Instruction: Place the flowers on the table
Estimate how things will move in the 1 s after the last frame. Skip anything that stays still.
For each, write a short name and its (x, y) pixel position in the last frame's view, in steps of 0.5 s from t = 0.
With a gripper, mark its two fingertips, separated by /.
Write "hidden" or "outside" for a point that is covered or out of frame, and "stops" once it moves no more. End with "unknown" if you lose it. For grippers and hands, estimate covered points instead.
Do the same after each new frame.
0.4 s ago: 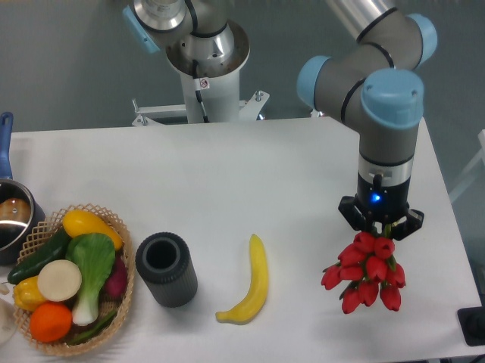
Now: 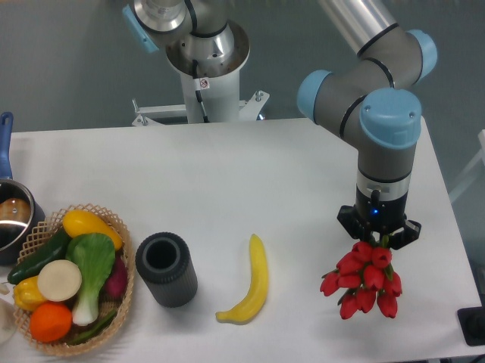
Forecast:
red tulip bouquet: (366, 273) (338, 281) (330, 298)
black robot gripper: (372, 244)/(382, 247) (348, 253)/(358, 256) (319, 253)/(368, 270)

